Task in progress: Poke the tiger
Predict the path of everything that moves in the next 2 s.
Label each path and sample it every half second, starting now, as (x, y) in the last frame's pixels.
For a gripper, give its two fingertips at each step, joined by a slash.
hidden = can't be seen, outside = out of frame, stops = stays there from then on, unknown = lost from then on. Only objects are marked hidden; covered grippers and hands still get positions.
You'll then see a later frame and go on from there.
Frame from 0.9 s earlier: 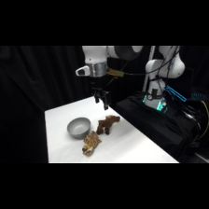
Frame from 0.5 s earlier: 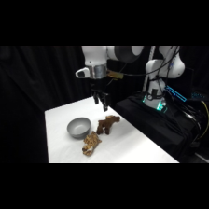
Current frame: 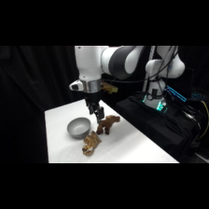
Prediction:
black robot gripper: (91, 114)/(99, 122) (92, 129)/(95, 131) (95, 141)/(96, 142) (92, 145)/(93, 146) (93, 138)/(95, 139)

